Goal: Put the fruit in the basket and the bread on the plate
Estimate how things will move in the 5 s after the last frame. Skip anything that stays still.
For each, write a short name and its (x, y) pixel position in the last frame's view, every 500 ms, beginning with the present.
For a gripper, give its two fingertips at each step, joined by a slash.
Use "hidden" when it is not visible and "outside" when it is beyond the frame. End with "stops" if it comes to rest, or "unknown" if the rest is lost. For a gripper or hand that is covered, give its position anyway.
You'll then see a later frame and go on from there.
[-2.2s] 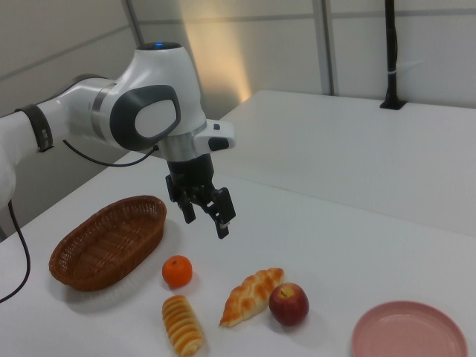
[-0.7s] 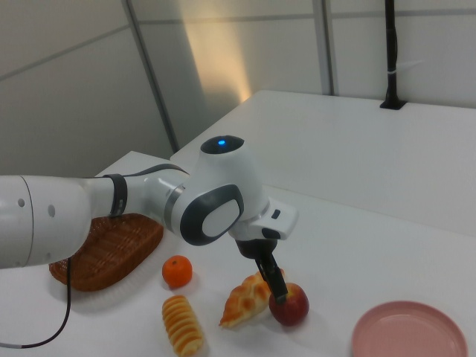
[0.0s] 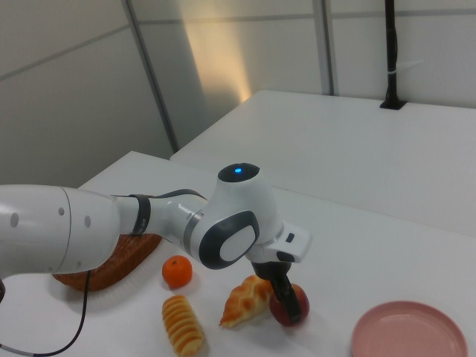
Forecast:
red apple: (289, 305) (230, 276) (171, 247) (121, 230) (103, 255) (100, 239) (98, 241) (96, 242) (96, 244) (98, 244) hidden
braided pointed bread: (252, 297) (252, 297) (252, 297) (252, 297) (252, 297) (252, 297) (252, 297) (252, 297) (254, 297) (257, 297) (294, 290)
gripper: (295, 319)/(280, 291) (299, 311)/(284, 284) (208, 239)/(190, 223) (125, 230)/(106, 221) (107, 242)/(87, 236) (126, 230)/(109, 222) (214, 248)/(195, 236) (247, 285)/(227, 268) (256, 312)/(237, 292) (258, 319)/(242, 303) (285, 296)/(280, 288)

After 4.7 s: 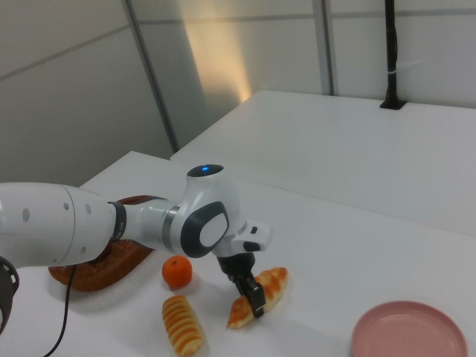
braided pointed bread: (258, 297) (321, 285) (370, 314) (416, 354) stops
orange: (177, 271) (177, 271) hidden hidden hidden (177, 271) (177, 271) (176, 268) (175, 260) (173, 251) (161, 238)
gripper: (260, 315)/(249, 302) (309, 290)/(305, 283) (376, 347)/(373, 336) outside/(397, 353) outside/(382, 340) (339, 322)/(311, 288) (234, 264)/(210, 245) (197, 260)/(177, 247) (187, 275)/(168, 264) (183, 273)/(169, 263) (179, 242)/(166, 231)

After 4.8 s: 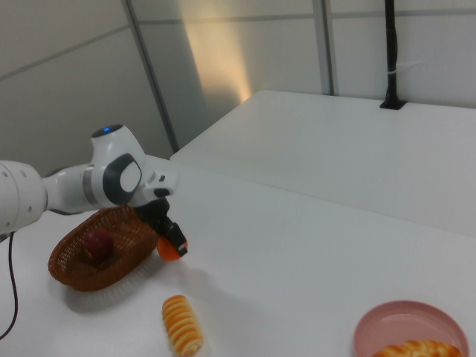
red apple: (98, 245) (98, 245) (95, 246) (91, 248) (88, 249) (89, 248) hidden hidden hidden (89, 248) hidden
orange: (172, 245) (141, 223) (127, 223) (119, 227) (112, 231) (113, 230) hidden hidden hidden hidden hidden
ridged bread roll: (182, 326) (182, 326) (182, 326) (182, 326) (182, 326) (182, 326) (182, 326) (185, 322) (197, 305) (208, 288) (257, 280)
gripper: (184, 254)/(170, 243) (152, 226)/(140, 214) (133, 233)/(119, 220) (129, 238)/(115, 228) (184, 245)/(151, 247) (217, 275)/(180, 287) (212, 287)/(176, 302) (198, 298)/(162, 314) (195, 314)/(161, 331) (211, 313)/(190, 320) (268, 233)/(258, 226)

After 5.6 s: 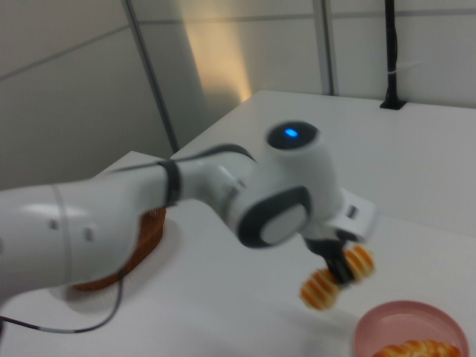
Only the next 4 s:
ridged bread roll: (337, 277) (364, 299) (391, 321) (402, 328) (401, 325) stops
gripper: (342, 284)/(335, 272) (400, 328)/(395, 314) (420, 354)/(409, 322) (390, 329)/(371, 290) (263, 252)/(237, 231) (227, 246)/(199, 230) (230, 241)/(201, 227) (236, 239)/(206, 225) (238, 241)/(208, 226)

